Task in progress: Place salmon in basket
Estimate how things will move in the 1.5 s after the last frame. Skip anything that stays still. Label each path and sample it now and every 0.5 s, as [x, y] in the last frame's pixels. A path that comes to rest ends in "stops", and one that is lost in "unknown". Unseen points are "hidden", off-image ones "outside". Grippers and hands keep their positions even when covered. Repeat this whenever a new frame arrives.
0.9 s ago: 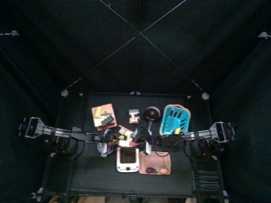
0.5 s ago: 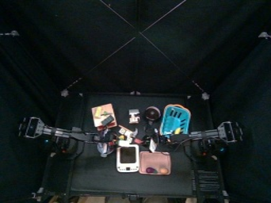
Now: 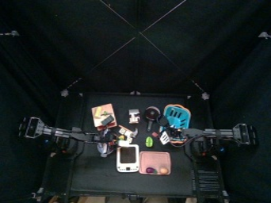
pink salmon piece: [156, 135] [171, 124] [171, 126] [171, 127]
robot's right gripper: [159, 135] [173, 125] stops

